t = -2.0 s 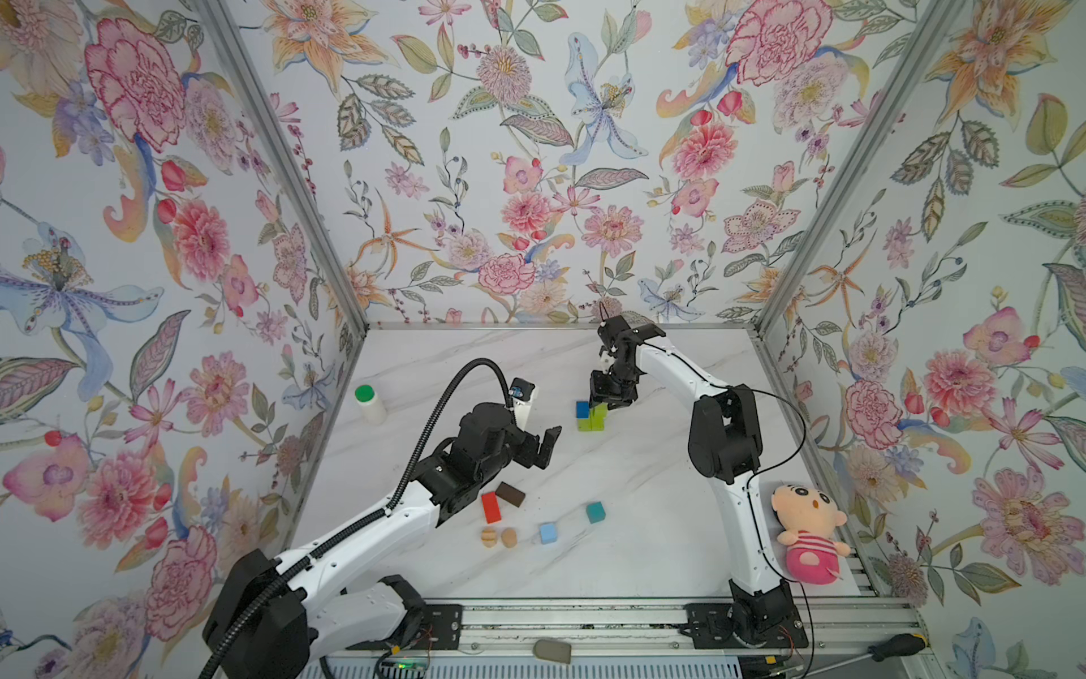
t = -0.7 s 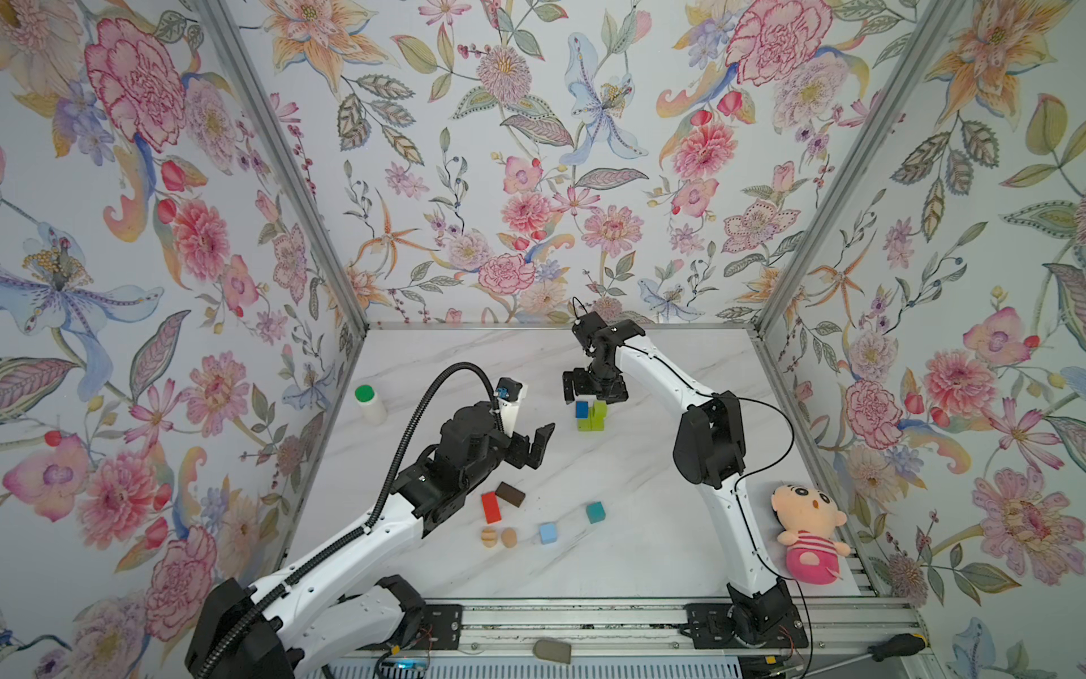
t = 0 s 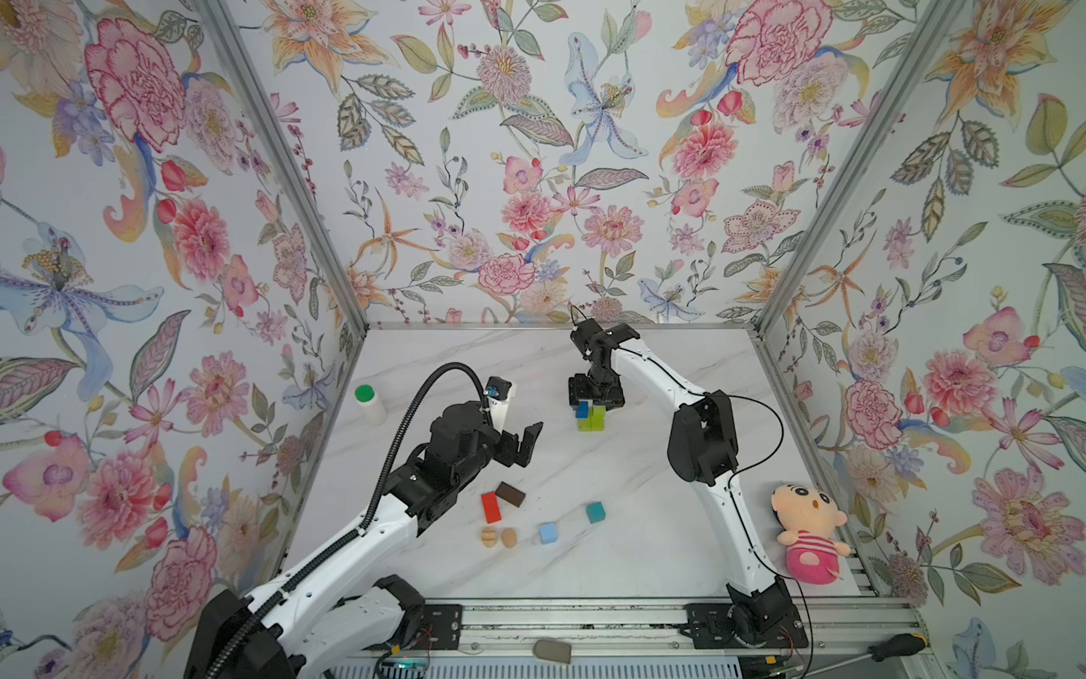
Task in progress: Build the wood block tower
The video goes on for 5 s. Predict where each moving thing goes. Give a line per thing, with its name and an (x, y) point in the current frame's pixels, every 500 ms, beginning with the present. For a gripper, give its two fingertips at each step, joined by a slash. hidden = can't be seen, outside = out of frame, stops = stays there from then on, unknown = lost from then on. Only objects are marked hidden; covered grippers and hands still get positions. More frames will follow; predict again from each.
robot's left gripper: (500, 404)/(541, 425) (495, 402)/(536, 423) (495, 402)/(536, 423) (494, 402)/(535, 422) (484, 417)/(526, 435) (504, 451)/(547, 471) (519, 466)/(561, 488) (516, 472)/(559, 493) (510, 479)/(551, 501) stops
robot's right gripper: (574, 408)/(605, 409) (576, 407)/(602, 409) (576, 410)/(602, 411) (573, 408)/(607, 408) (579, 409)/(613, 407) (584, 461)/(614, 455) (596, 488)/(622, 484) (587, 499)/(611, 495) (587, 511)/(612, 507) (584, 517)/(607, 513) (585, 518)/(604, 515)

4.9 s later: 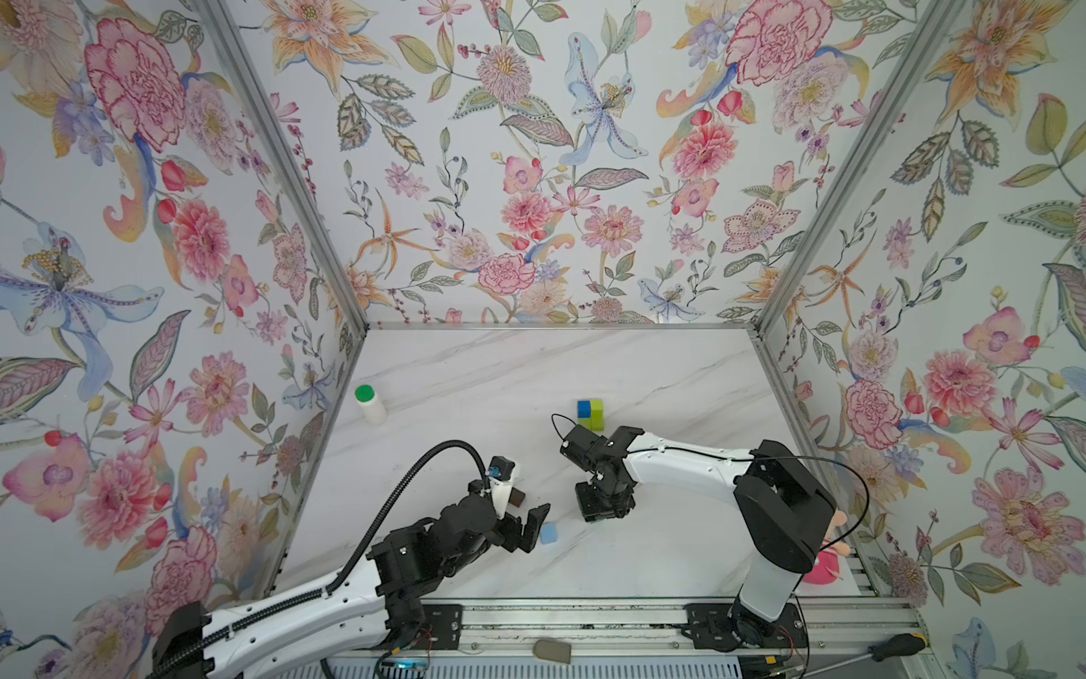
teal cube: (596, 511) hidden hidden hidden (589, 421) stops
robot's left gripper: (509, 485)/(549, 508) (509, 485)/(549, 509) (506, 483)/(547, 506) (504, 457)/(547, 482) (508, 443)/(549, 468) (509, 437)/(549, 462) (507, 434)/(546, 458) stops
robot's right gripper: (586, 520)/(605, 516) (588, 515)/(601, 513) (579, 492)/(592, 491) (577, 447)/(589, 446) (578, 430)/(591, 430) stops

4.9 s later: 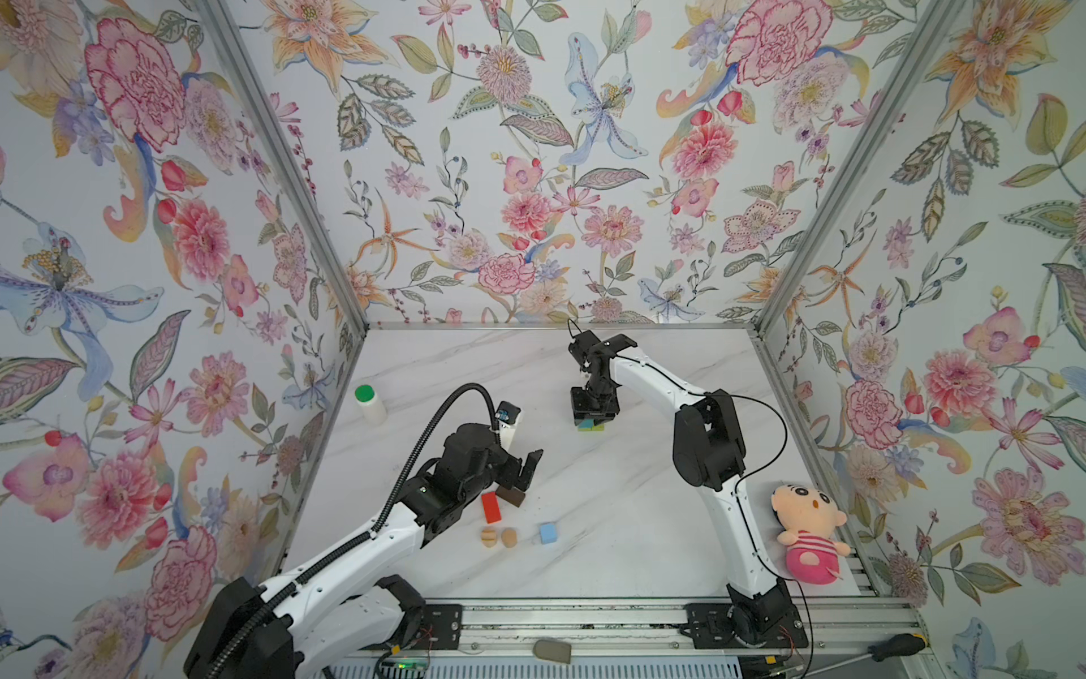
robot's left gripper: (502, 430)/(541, 452) (500, 428)/(540, 450) (489, 443)/(531, 461) (492, 477)/(533, 493) (493, 494)/(534, 509) (489, 491)/(531, 505) (484, 500)/(526, 514) stops
robot's right gripper: (575, 423)/(594, 423) (573, 411)/(597, 412) (557, 442)/(594, 437) (550, 488)/(581, 480) (556, 509)/(586, 502) (552, 510)/(582, 504) (542, 524)/(569, 516) (539, 526)/(562, 520) (537, 529)/(558, 523) (541, 532)/(557, 527) (544, 533)/(558, 530)

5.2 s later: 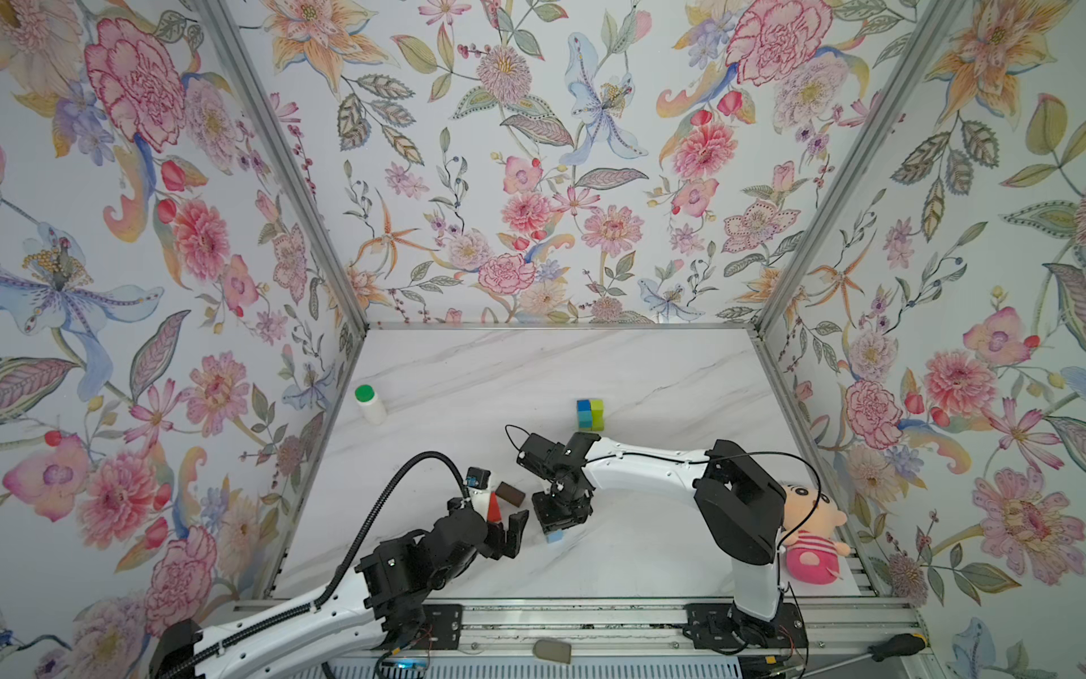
light blue cube: (555, 531) (579, 488) (606, 432) (608, 417) stops
robot's left gripper: (486, 501)/(528, 515) (491, 495)/(533, 511) (503, 456)/(545, 472) (521, 423)/(561, 442) (518, 419)/(557, 439) (519, 419)/(557, 438) (518, 419)/(556, 438) (516, 417)/(555, 436) (514, 415)/(553, 434) (505, 420)/(545, 440) (500, 424)/(540, 444)
robot's right gripper: (546, 531)/(559, 527) (565, 489)/(578, 488) (599, 428)/(610, 429) (602, 414)/(613, 415) (598, 410)/(609, 412) (596, 414)/(608, 416) (594, 413)/(608, 416) (593, 411)/(610, 414) (585, 409)/(618, 414) (572, 412)/(607, 413) (576, 418)/(610, 419)

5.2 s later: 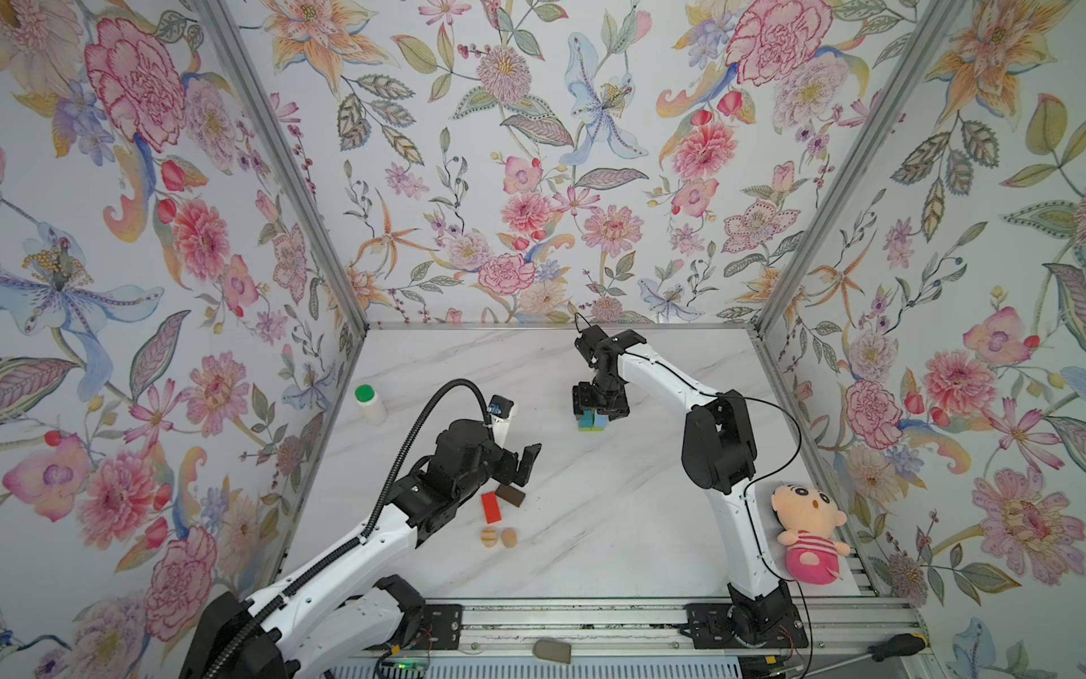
robot's left gripper: (499, 426)/(539, 446) (494, 425)/(534, 446) (492, 425)/(532, 445) (479, 444)/(521, 460) (496, 479)/(535, 498) (505, 490)/(539, 513) (501, 478)/(534, 499) (500, 484)/(527, 501) (505, 482)/(527, 496) (510, 474)/(533, 486) (513, 454)/(539, 463)
robot's right gripper: (577, 418)/(608, 419) (578, 417)/(603, 418) (576, 417)/(608, 418) (574, 423)/(612, 422) (586, 449)/(631, 445) (616, 458)/(663, 460) (638, 460)/(684, 468) (642, 456)/(688, 465) (645, 454)/(690, 464) (650, 459)/(696, 470) (653, 457)/(699, 469)

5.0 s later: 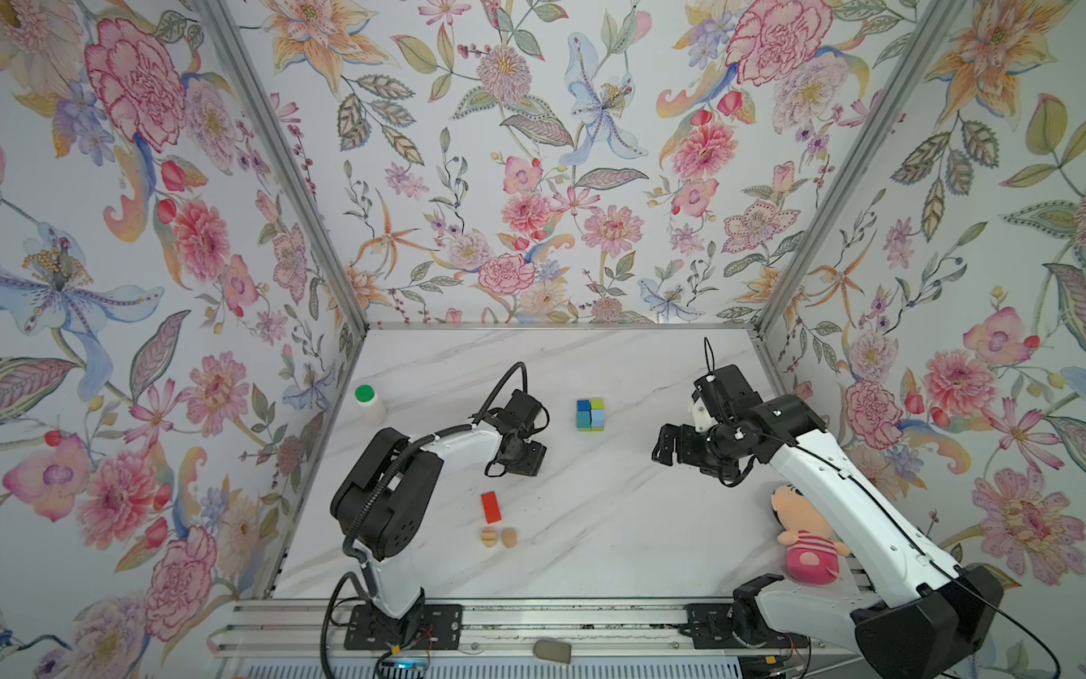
robot's left gripper: (513, 454)/(539, 463) (506, 452)/(534, 461) (501, 458)/(530, 467) (503, 460)/(532, 469) (504, 463)/(530, 472) (509, 455)/(533, 463) (539, 409)/(564, 409) (581, 394)/(608, 393) stops
robot's right gripper: (654, 457)/(699, 469) (656, 455)/(701, 468) (654, 456)/(700, 468) (653, 456)/(698, 469) (652, 457)/(698, 470) (653, 457)/(698, 470) (661, 463)/(708, 475) (673, 470)/(721, 480) (685, 469)/(734, 482) (680, 465)/(726, 478) (664, 451)/(705, 461)

